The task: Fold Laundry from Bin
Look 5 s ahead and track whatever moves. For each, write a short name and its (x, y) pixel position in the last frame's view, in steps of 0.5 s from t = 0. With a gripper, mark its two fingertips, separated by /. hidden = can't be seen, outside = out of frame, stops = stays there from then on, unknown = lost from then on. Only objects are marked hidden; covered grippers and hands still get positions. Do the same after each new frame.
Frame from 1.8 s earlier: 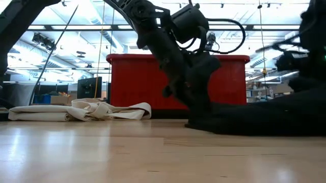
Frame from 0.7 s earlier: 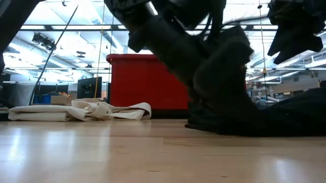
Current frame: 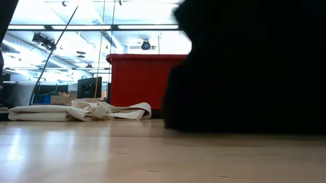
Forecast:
black garment: (252, 66) (230, 84) (209, 100) (191, 113) (174, 125) (160, 135) (160, 135) (160, 135) (161, 130) (162, 124) (163, 119)
robot's left gripper: outside outside outside outside (157, 75)/(159, 73) (165, 65)/(172, 55) (178, 48)/(183, 36) (194, 93)/(203, 93) (182, 115)/(187, 118) (189, 21)/(189, 21) outside
robot's right gripper: (275, 73)/(277, 80) outside (307, 59)/(306, 68) (295, 23)/(294, 34) (283, 26)/(283, 37) (272, 36)/(272, 44) (260, 41)/(260, 49) (249, 44)/(250, 50) (248, 40)/(249, 47) (235, 13)/(233, 18) outside

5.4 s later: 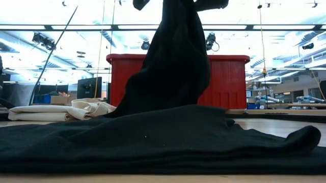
black garment: (163, 119) (164, 117) (163, 118) (161, 119) (161, 120) (161, 121) (160, 110) (166, 96) (179, 96) (193, 103) (196, 112)
robot's left gripper: outside outside (150, 21)/(158, 6) (148, 4)/outside (159, 37)/(179, 17) (163, 51)/(181, 38) outside outside outside (132, 30)/(132, 30) (140, 86)/(142, 83)
robot's right gripper: (185, 3)/(190, 13) (189, 26)/(191, 30) (208, 45)/(208, 45) (169, 15)/(169, 16) (172, 15)/(172, 16) (174, 21)/(174, 21) outside outside outside (245, 13)/(245, 14) (235, 87)/(235, 87)

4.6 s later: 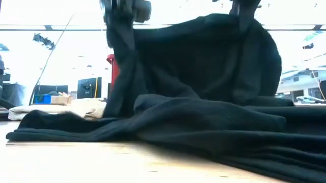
black garment: (196, 104) (196, 113) (196, 123) (196, 128) (196, 128) (192, 126) (185, 122) (183, 117) (201, 109) (219, 101) (228, 97)
robot's left gripper: (132, 54)/(132, 54) (141, 87)/(145, 82) (130, 76)/(138, 61) (92, 84)/(78, 71) (80, 125)/(66, 127) (65, 117)/(65, 117) (102, 48)/(102, 48) (117, 41)/(117, 40) outside outside outside
robot's right gripper: (244, 34)/(244, 35) (234, 92)/(235, 93) (238, 90)/(243, 92) (238, 59)/(243, 63) (252, 73)/(256, 78) (263, 71)/(264, 77) (309, 108)/(306, 113) (321, 135)/(312, 132) (297, 104)/(297, 104) outside outside

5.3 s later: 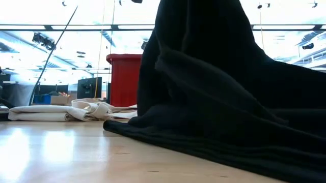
black garment: (227, 97) (225, 99) (226, 96) (228, 94) (227, 95) (219, 104) (214, 110) (209, 116) (206, 118) (204, 115) (201, 113)
robot's left gripper: outside outside outside outside outside outside outside (173, 61)/(174, 59) (173, 28)/(174, 26) (170, 1)/outside (144, 9)/(145, 5)
robot's right gripper: outside outside outside outside outside outside outside (201, 36)/(201, 46) (228, 6)/(221, 23) outside/(219, 14) (215, 8)/(221, 29)

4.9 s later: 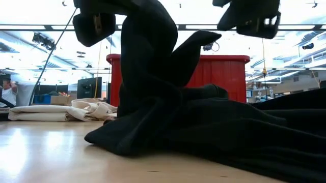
black garment: (201, 113) (201, 113) (201, 113) (201, 112) (201, 107) stops
robot's left gripper: (144, 10)/(144, 6) (144, 9)/(145, 5) (143, 11)/(144, 7) (144, 11)/(144, 6) outside outside outside outside outside outside outside
robot's right gripper: (216, 11)/(221, 32) (211, 31)/(223, 50) (194, 21)/(212, 54) (195, 35)/(196, 38) outside outside outside outside outside outside outside

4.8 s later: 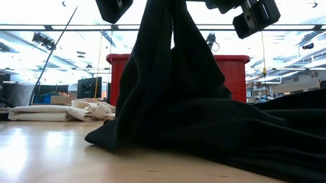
black garment: (201, 107) (200, 106) (202, 105) (214, 105) (234, 102) (250, 99) (250, 99) (250, 99) (242, 91) (234, 83) (229, 77)
robot's left gripper: outside outside outside (100, 31)/(91, 11) (140, 69)/(137, 64) (140, 89)/(136, 85) (150, 101)/(142, 102) (139, 104)/(139, 104) outside outside outside
robot's right gripper: outside/(178, 0) outside outside outside outside outside outside outside outside outside outside

